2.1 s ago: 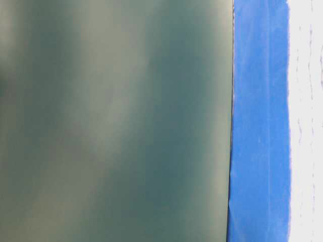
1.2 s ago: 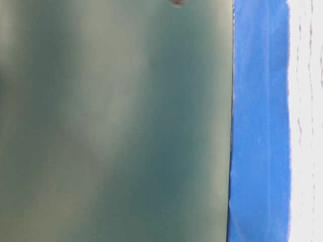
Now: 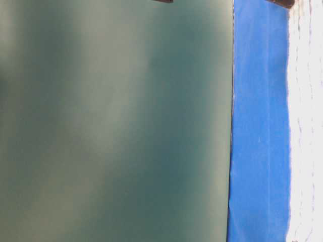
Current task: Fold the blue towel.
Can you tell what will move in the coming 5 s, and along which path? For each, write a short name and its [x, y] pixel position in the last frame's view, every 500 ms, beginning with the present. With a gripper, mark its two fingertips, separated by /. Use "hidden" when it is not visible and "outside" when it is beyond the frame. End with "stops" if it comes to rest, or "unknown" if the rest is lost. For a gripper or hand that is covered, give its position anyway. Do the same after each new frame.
white towel with blue stripes: [306, 121] [305, 120] [301, 122] [302, 106] [321, 35] hidden hidden hidden hidden hidden hidden
right gripper: [292, 6]/[172, 1] [285, 6]/[165, 1] outside outside outside outside outside outside outside outside outside

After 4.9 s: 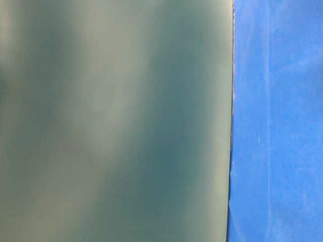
white towel with blue stripes: hidden hidden [319, 118] [274, 119] [273, 121] [266, 85] [254, 39] [249, 19] [285, 43] [288, 86] [287, 88]
right gripper: outside outside outside outside outside [182, 33]/[184, 31] outside outside [200, 82]/[201, 80] [206, 106]/[207, 105] [209, 110]/[206, 108]
left gripper: outside outside outside outside outside [217, 72]/[213, 69] outside outside [290, 20]/[285, 17] [315, 90]/[308, 86] [322, 114]/[311, 102]

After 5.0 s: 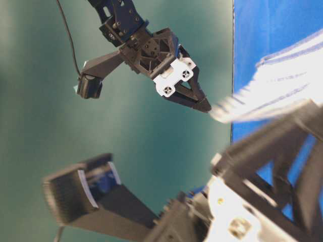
white towel with blue stripes: [287, 88] [293, 98] [293, 98] [293, 98] [293, 98] [293, 98] [292, 98] [292, 98] [287, 98] [283, 98] [296, 96]
right gripper: [209, 110]/[206, 108] [191, 75]/[192, 71] [173, 28]/[179, 21] [176, 23]/[182, 17] [213, 46]/[215, 43] [250, 63]/[251, 60] [265, 69]/[266, 66] [265, 69]/[266, 67] [255, 67]/[257, 65] [246, 59]/[247, 57] [270, 39]/[272, 37]
left gripper: [322, 113]/[311, 102] [297, 201]/[286, 189] [234, 223]/[229, 214] [210, 207]/[205, 201] [233, 151]/[229, 148] [258, 137]/[254, 134] [266, 136]/[262, 135] [262, 137]/[260, 136] [255, 138]/[252, 136] [247, 140]/[245, 139] [293, 153]/[289, 151]

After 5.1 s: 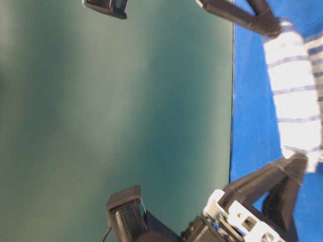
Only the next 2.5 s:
white towel with blue stripes: [300, 96] [311, 96] stops
right gripper: [277, 34]/[279, 32] [322, 24]/[320, 21] [322, 18]/[322, 15] [303, 12]/[302, 9] [224, 9]/[222, 6] outside
left gripper: [305, 156]/[301, 154] [322, 184]/[321, 181] [322, 190]/[322, 186] [305, 200]/[304, 196] [235, 224]/[232, 217] outside

